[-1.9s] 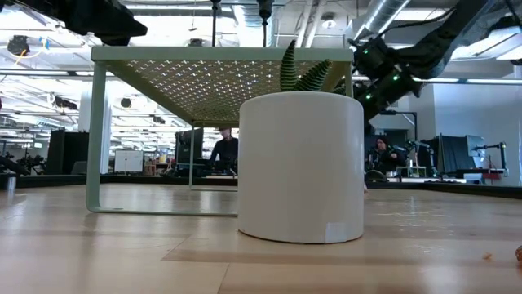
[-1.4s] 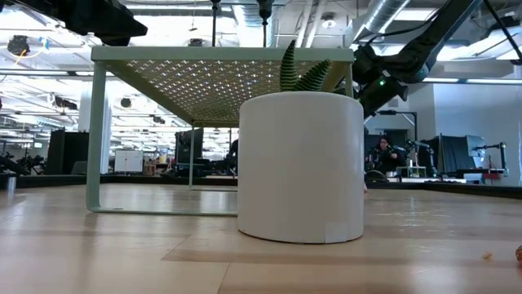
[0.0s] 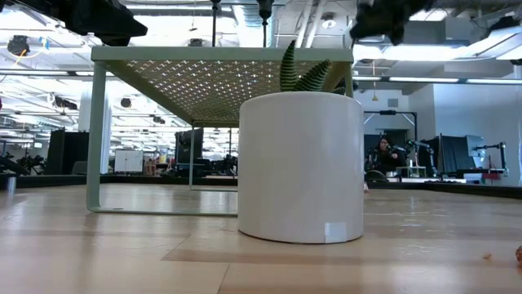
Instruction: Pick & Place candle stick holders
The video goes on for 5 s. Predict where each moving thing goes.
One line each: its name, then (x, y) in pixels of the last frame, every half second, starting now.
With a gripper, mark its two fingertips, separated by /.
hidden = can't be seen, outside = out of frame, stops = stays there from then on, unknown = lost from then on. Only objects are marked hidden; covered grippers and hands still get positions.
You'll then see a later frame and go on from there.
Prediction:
black metal candlestick holder: (351, 51) (324, 37) (276, 26) (248, 30) (263, 24) (254, 13) (236, 8) (234, 19) (232, 29) (231, 39) (233, 40)
robot's right gripper: (350, 34)/(350, 35) (320, 15)/(320, 17) outside outside/(243, 1) outside/(258, 1) outside outside outside (219, 5)/(219, 6) (229, 9)/(229, 10) (231, 11)/(231, 12)

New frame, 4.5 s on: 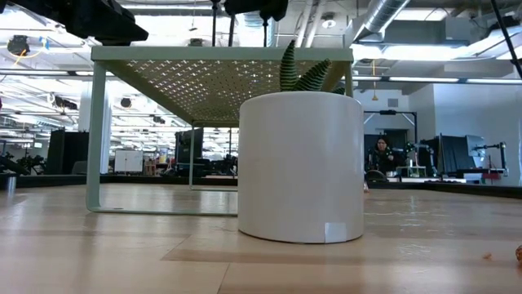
robot's left gripper: (147, 37)/(146, 37) (147, 37)/(146, 37) (147, 37)/(146, 37) (147, 37)/(146, 37) (147, 37)/(146, 37) (147, 36)/(146, 36) (147, 36)/(146, 36) (147, 36)/(146, 36) (143, 27)/(143, 27) (155, 18)/(154, 18) (173, 28)/(173, 28)
robot's right gripper: (229, 9)/(229, 10) (231, 11)/(231, 12) (233, 13)/(234, 16) (231, 9)/(231, 13) (228, 5)/(229, 11) (227, 2)/(229, 14) outside/(236, 12) outside outside (297, 38)/(297, 38) (293, 31)/(293, 31)

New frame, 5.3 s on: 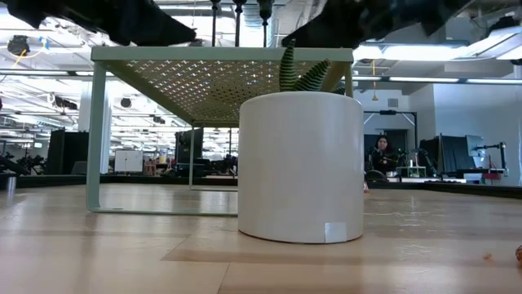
robot's left gripper: (194, 38)/(194, 38) (210, 62)/(210, 62) (219, 64)/(219, 64) (243, 71)/(243, 71) (246, 78)/(247, 78) (245, 75)/(245, 75) (199, 34)/(199, 34) (169, 38)/(169, 38) (144, 62)/(144, 62) (142, 69)/(142, 69) (142, 69)/(142, 69)
robot's right gripper: (281, 44)/(281, 44) (259, 60)/(259, 60) (254, 44)/(254, 44) (257, 56)/(257, 56) (258, 58)/(258, 58) (260, 62)/(260, 62) (296, 54)/(296, 54) (330, 84)/(330, 84) (334, 101)/(334, 101) (353, 131)/(353, 131) (360, 141)/(361, 142)

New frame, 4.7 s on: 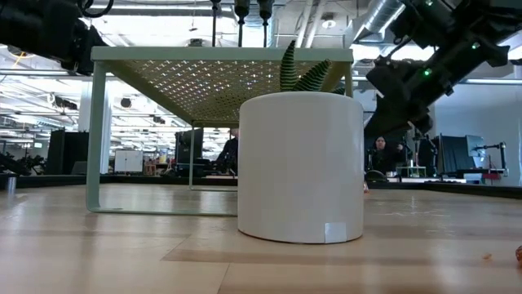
amber glass candle holder: hidden hidden hidden hidden hidden hidden hidden (327, 51) (306, 39) (303, 39) (294, 41)
robot's right gripper: (360, 138)/(360, 138) (358, 141)/(362, 143) (351, 145)/(372, 151) (333, 162)/(354, 167) (337, 161)/(347, 163) (334, 143)/(342, 146) (328, 75)/(334, 81) (307, 43)/(312, 52) (288, 34)/(293, 46) (284, 32)/(289, 44) (279, 40)/(284, 52)

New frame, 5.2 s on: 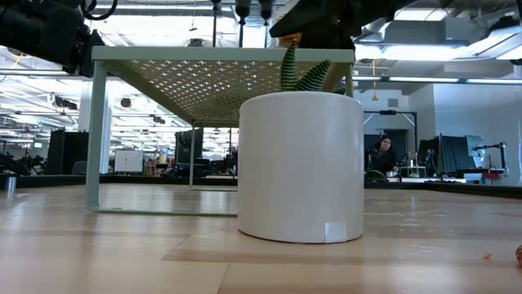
robot's right gripper: (272, 38)/(277, 50) (276, 41)/(282, 54) (274, 45)/(284, 66) (269, 37)/(276, 57) (264, 32)/(271, 52) (261, 20)/(266, 40) outside/(259, 15) (278, 23)/(278, 24) outside (322, 49)/(322, 49) (309, 56)/(309, 56)

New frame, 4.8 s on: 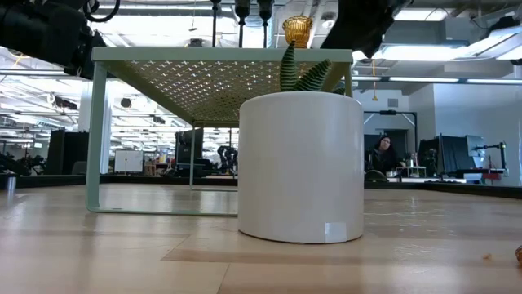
amber glass candle holder: (298, 42) (292, 41) (287, 40) stops
robot's left gripper: (144, 74)/(144, 74) (144, 74)/(144, 74) (144, 74)/(144, 74) (144, 74)/(144, 74) (144, 74)/(144, 74) (144, 73)/(144, 72) (136, 65)/(136, 65) (125, 60)/(124, 59) stops
robot's right gripper: (316, 63)/(316, 63) (300, 51)/(300, 51) (308, 44)/(308, 44) (293, 32)/(293, 32) (326, 34)/(326, 34) (371, 30)/(371, 30) (379, 74)/(379, 74) (369, 73)/(369, 73) (365, 84)/(365, 84) (371, 89)/(371, 89) (421, 80)/(421, 80)

